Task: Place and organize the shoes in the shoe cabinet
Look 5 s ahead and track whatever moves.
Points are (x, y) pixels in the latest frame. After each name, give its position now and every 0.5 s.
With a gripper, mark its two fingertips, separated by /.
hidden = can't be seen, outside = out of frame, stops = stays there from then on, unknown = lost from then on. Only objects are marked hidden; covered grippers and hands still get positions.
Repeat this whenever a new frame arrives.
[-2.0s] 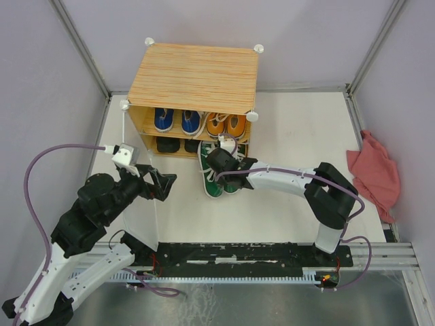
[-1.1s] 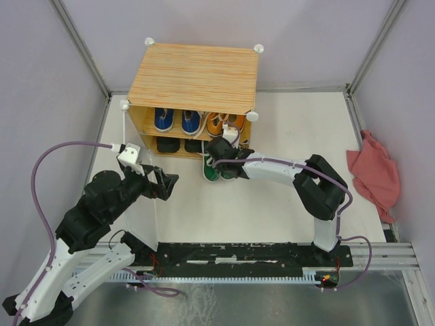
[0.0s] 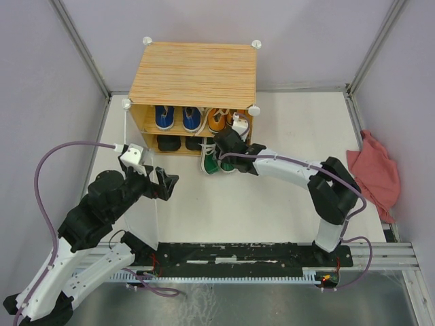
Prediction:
green sneaker: (232, 151) (232, 151) (232, 151) (233, 151) (233, 150) (234, 144) (235, 141) (236, 139) hidden (236, 139) (236, 139)
robot's right gripper: (216, 152)/(231, 155) (223, 166)/(239, 167) (224, 165)/(236, 166) (237, 163)/(237, 163) (237, 157)/(238, 157) (234, 147)/(234, 147) (235, 145)/(236, 145) (231, 147)/(242, 146) (221, 154)/(237, 155) (205, 169)/(217, 173) (204, 167)/(215, 170)

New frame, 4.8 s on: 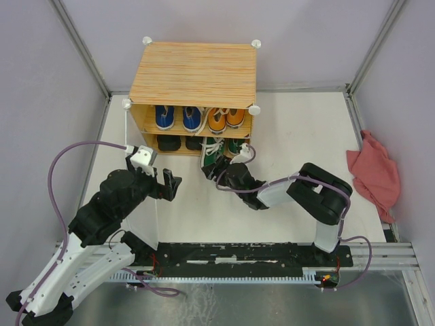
green sneaker: (212, 151) (212, 151) (211, 151) (215, 148) (217, 142) (218, 140) (218, 138) (218, 138) (218, 138) (218, 138) hidden
translucent white cabinet door: (141, 182) (141, 182) (141, 182) (141, 182) (141, 182) (141, 182) (141, 182) (141, 182) (146, 181) (149, 181) (188, 136)
robot's left gripper: (157, 168)/(181, 177) (159, 168)/(182, 176) (158, 168)/(182, 176) (158, 167)/(182, 176) (158, 167)/(182, 175) (158, 167)/(182, 175) (158, 167)/(182, 175) (157, 166)/(181, 175) (125, 145)/(155, 147) (137, 161)/(162, 159) (199, 126)/(220, 129)
robot's right gripper: (203, 167)/(214, 171) (206, 165)/(218, 167) (209, 163)/(214, 164) (218, 157)/(218, 157) (217, 146)/(217, 146) (221, 142)/(221, 142) (218, 141)/(223, 141) (212, 145)/(232, 145) (238, 161)/(263, 160) (280, 178)/(308, 177) (280, 184)/(307, 181)

